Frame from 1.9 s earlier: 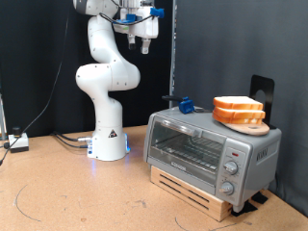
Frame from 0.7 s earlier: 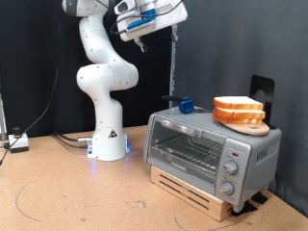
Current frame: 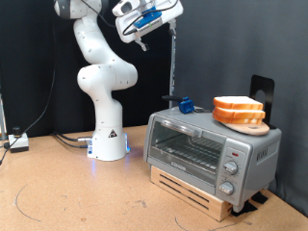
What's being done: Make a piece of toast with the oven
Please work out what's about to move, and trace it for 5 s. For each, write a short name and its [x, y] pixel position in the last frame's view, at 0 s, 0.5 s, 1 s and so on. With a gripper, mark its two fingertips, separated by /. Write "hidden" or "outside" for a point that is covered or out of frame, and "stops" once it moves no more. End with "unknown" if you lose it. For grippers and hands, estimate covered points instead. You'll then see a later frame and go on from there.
glass oven door with gray handle: [184, 151] [184, 151] [184, 151] [184, 151] [184, 151] [184, 151] [184, 151] [184, 151] [183, 151] [180, 154] [177, 156]
gripper: [148, 48]/[170, 36] [145, 56]/[165, 44] [141, 82]/[162, 71] [147, 93]/[166, 79] [147, 113]/[165, 99] [147, 116]/[164, 101] [152, 119]/[168, 105] [151, 134]/[169, 121] [149, 135]/[168, 122] [138, 138]/[159, 127] [129, 143]/[152, 132]

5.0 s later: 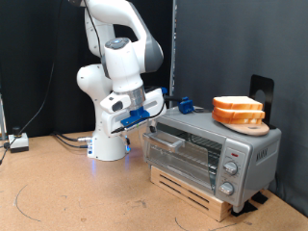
glass oven door with gray handle: [177, 156] [173, 160] [172, 162] [171, 164] [169, 167] [165, 174] [163, 182] [161, 189] [160, 193] stops
gripper: [129, 143]/[152, 132] [122, 151]/[146, 141] [120, 165]/[145, 156] [127, 168]/[152, 157] [126, 170]/[152, 159] [112, 184]/[139, 176] [103, 200]/[130, 194] [98, 204]/[125, 196] [103, 197]/[129, 186] [117, 171]/[137, 152] [121, 156]/[139, 135]

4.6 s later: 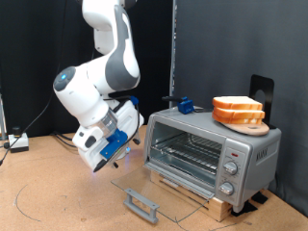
gripper: [117, 166]/[137, 146] [129, 152]/[143, 130] [152, 125]/[151, 103] [159, 113]/[152, 96] [166, 88]/[150, 84] [165, 70]/[150, 68] [176, 69]/[159, 66] [188, 80]/[171, 75] [185, 81]/[170, 77] [178, 79]/[167, 74] [179, 80]/[169, 76]

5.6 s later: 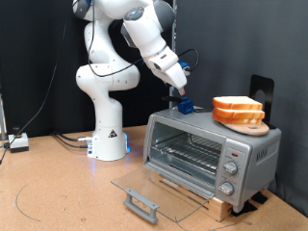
gripper: [181, 93]/[170, 87] [185, 98]/[173, 92] [189, 101]/[177, 96] [189, 106]/[178, 100] [191, 108]/[180, 102] [192, 108]/[180, 101] [191, 107]/[181, 101] [189, 106]/[182, 102] [190, 105]/[183, 101] [191, 106]/[183, 102] [194, 107]/[182, 101]

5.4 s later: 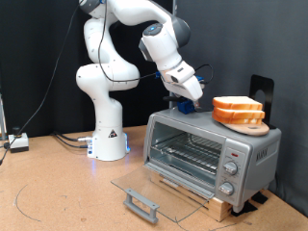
black-handled fork with blue grip block: [186, 105] [186, 105] [186, 105] [185, 104] [185, 105] [185, 105] [185, 105] [184, 105] [184, 105] [183, 102] [182, 93]
gripper: [195, 106]/[183, 101] [194, 107]/[182, 101] [192, 108]/[181, 102] [189, 106]/[182, 102] [190, 106]/[183, 102] [191, 107]/[182, 103] [193, 107]/[181, 102] [192, 108]/[179, 103] [188, 107]/[181, 104] [189, 103]/[182, 100] [189, 89]/[182, 87]

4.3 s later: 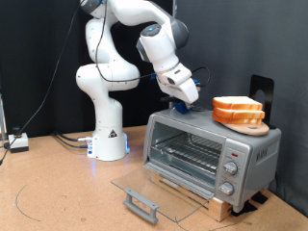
black-handled fork with blue grip block: [183, 105] [182, 96] [182, 88] [173, 87] [162, 88] [152, 88] [157, 92] [165, 94] [171, 95] stops
gripper: [188, 107]/[181, 104] [189, 92]/[182, 90] [187, 87]/[180, 86] [167, 90]/[164, 89] [151, 90]/[149, 88] [151, 91]/[147, 89] [157, 93]/[154, 91] [168, 98]/[164, 95] [174, 96]/[170, 94] stops

